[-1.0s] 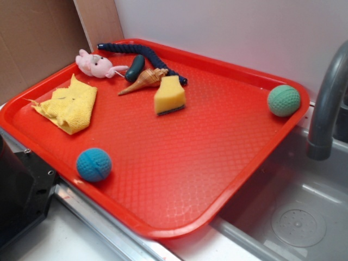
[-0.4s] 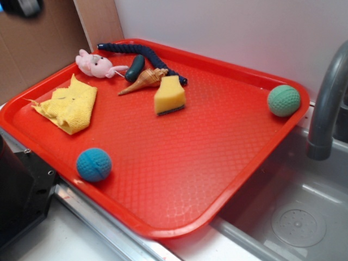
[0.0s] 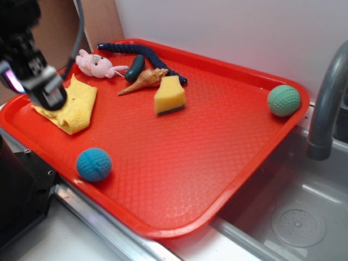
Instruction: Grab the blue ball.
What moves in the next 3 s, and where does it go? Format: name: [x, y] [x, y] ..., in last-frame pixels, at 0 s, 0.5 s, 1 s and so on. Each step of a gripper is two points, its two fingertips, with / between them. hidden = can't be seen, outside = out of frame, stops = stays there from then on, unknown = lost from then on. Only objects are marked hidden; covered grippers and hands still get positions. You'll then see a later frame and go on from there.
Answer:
blue ball: [94, 165] [94, 165] [93, 164] [90, 162] [88, 160] hidden hidden
robot's right gripper: [35, 91]/[61, 103] [69, 133]/[93, 149] [96, 160]/[119, 183] [91, 158]/[114, 181] [92, 161]/[110, 177] [50, 126]/[64, 137] [18, 8]/[38, 12]

